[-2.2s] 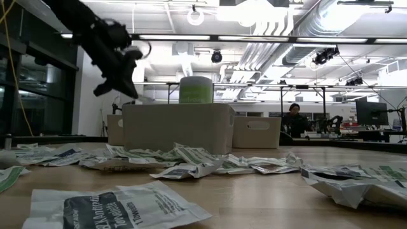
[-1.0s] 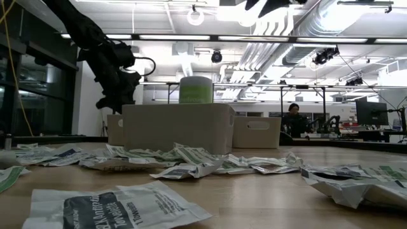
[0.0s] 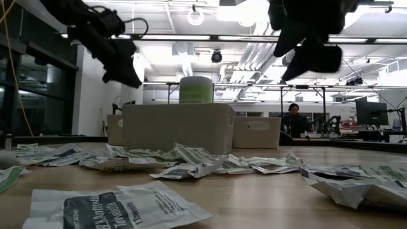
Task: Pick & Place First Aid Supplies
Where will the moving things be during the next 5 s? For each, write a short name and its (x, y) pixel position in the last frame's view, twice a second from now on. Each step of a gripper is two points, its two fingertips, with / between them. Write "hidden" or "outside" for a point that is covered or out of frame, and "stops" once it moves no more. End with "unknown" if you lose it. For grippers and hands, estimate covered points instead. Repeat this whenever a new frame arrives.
white and green wipe packet: (270, 162) (270, 162) (269, 161) (269, 161) (268, 160) (262, 154) (240, 117) (230, 70) (221, 33) (211, 22) (203, 20)
robot's left gripper: (139, 86)/(142, 83) (148, 72)/(149, 68) (149, 72)/(149, 67) (148, 72)/(149, 67) (148, 72)/(149, 67) (148, 72)/(149, 67) (148, 72)/(149, 67) (152, 64)/(152, 58) (166, 30)/(163, 21) (177, 18)/(175, 8) (180, 19)/(179, 9)
robot's right gripper: (278, 56)/(285, 78) (301, 92)/(321, 119) (299, 129)/(322, 155) (282, 136)/(304, 164) (266, 145)/(285, 168) (277, 159)/(280, 162) (263, 118)/(263, 118) (245, 51)/(245, 51) (233, 26)/(233, 26) (221, 12)/(221, 12) (219, 4)/(219, 4)

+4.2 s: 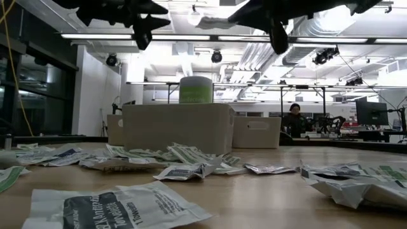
white and green wipe packet: (216, 24) (208, 21) (200, 19) (195, 16) (191, 14) (186, 18) (171, 50) (158, 76) hidden hidden hidden
robot's left gripper: (170, 21)/(168, 11) (179, 17)/(178, 7) (180, 19)/(179, 9) (180, 19)/(179, 10) (179, 19)/(179, 10) (179, 15)/(179, 15) (176, 31)/(176, 31) (144, 81)/(144, 81) (135, 108)/(135, 108) (133, 113)/(135, 112) (129, 102)/(137, 99)
robot's right gripper: (229, 18)/(229, 18) (221, 11)/(221, 11) (214, 8)/(214, 8) (206, 8)/(206, 8) (200, 6)/(200, 6) (200, 8)/(200, 8) (203, 6)/(205, 13) (210, 14)/(216, 29) (212, 22)/(220, 36) (213, 25)/(221, 39) (218, 29)/(224, 44)

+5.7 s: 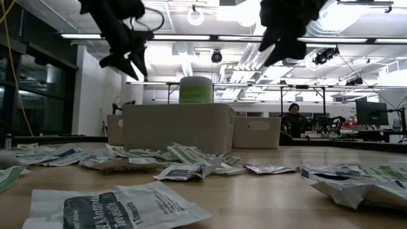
white and navy towelette packet: (335, 172) (335, 172) (335, 172) (335, 172) (335, 172) (332, 172) (327, 171) (314, 165) (298, 143) (286, 113) (275, 91)
robot's left gripper: (139, 80)/(147, 76) (147, 61)/(154, 55) (140, 47)/(143, 40) (126, 51)/(127, 43) (122, 45)/(123, 36) (122, 44)/(123, 34) (121, 44)/(122, 35) (121, 44)/(122, 35) (120, 44)/(120, 34) (121, 44)/(121, 34) (123, 43)/(125, 34)
robot's right gripper: (261, 50)/(265, 65) (310, 54)/(311, 77) (340, 86)/(354, 114) (364, 96)/(381, 127) (353, 122)/(372, 153) (342, 149)/(364, 183) (343, 174)/(355, 186) (335, 175)/(336, 175) (312, 101)/(312, 101) (303, 62)/(303, 62) (282, 84)/(282, 84)

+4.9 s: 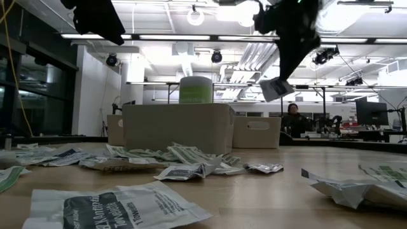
white and navy towelette packet: (277, 89) (267, 99) (263, 104) (258, 110) (255, 114) hidden hidden hidden hidden hidden hidden
robot's left gripper: (122, 44)/(124, 34) (130, 40)/(135, 30) (133, 38)/(140, 30) (134, 37)/(142, 29) (134, 37)/(143, 28) (133, 39)/(141, 30) (130, 42)/(136, 32) (129, 41)/(134, 32) stops
robot's right gripper: (285, 80)/(285, 80) (273, 92)/(273, 92) (262, 81)/(262, 81) (261, 97)/(261, 97) (261, 110)/(261, 110) (259, 107)/(263, 111) (281, 78)/(285, 86) (328, 72)/(328, 90) (367, 93)/(351, 115) (395, 126)/(367, 148) (393, 150)/(367, 167)

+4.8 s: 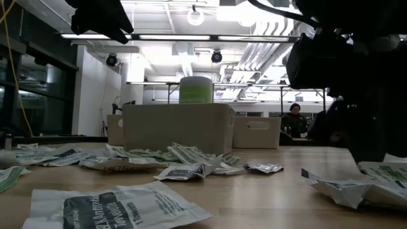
white and green wipe packet: (388, 171) (389, 172) (388, 174) (326, 113) (263, 51) (226, 15) hidden hidden hidden hidden (176, 56)
crumpled white and navy packet: (360, 190) (360, 190) (358, 191) (339, 190) (321, 188) (310, 186) stops
robot's left gripper: (127, 42)/(132, 32) (127, 42)/(132, 32) (127, 42)/(132, 32) (127, 42)/(132, 32) (133, 37)/(138, 26) outside outside outside outside outside (167, 52)/(167, 52)
robot's right gripper: (398, 148)/(371, 166) (405, 156)/(380, 170) (386, 163)/(385, 164) (328, 95)/(328, 95) (264, 35)/(264, 35) outside outside outside outside outside outside/(247, 3)

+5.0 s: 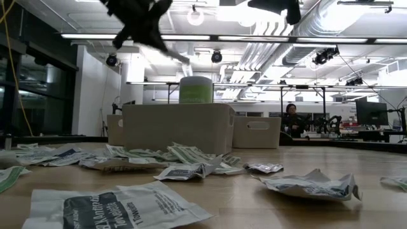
white and green wipe packet: (176, 56) (148, 93) hidden hidden hidden hidden hidden hidden hidden hidden hidden
robot's left gripper: (167, 52)/(167, 52) (142, 88)/(142, 88) (138, 112)/(139, 112) (132, 114)/(136, 113) (130, 95)/(136, 93) (139, 61)/(144, 57) (133, 37)/(136, 29) (124, 22)/(126, 12) (122, 21)/(124, 11) (120, 24)/(121, 14) (117, 28)/(118, 19)
robot's right gripper: outside/(247, 3) outside/(249, 9) outside/(249, 11) outside/(249, 11) (243, 5)/(248, 21) (293, 37)/(297, 62) outside/(401, 111) outside/(384, 147) outside/(399, 171) outside outside

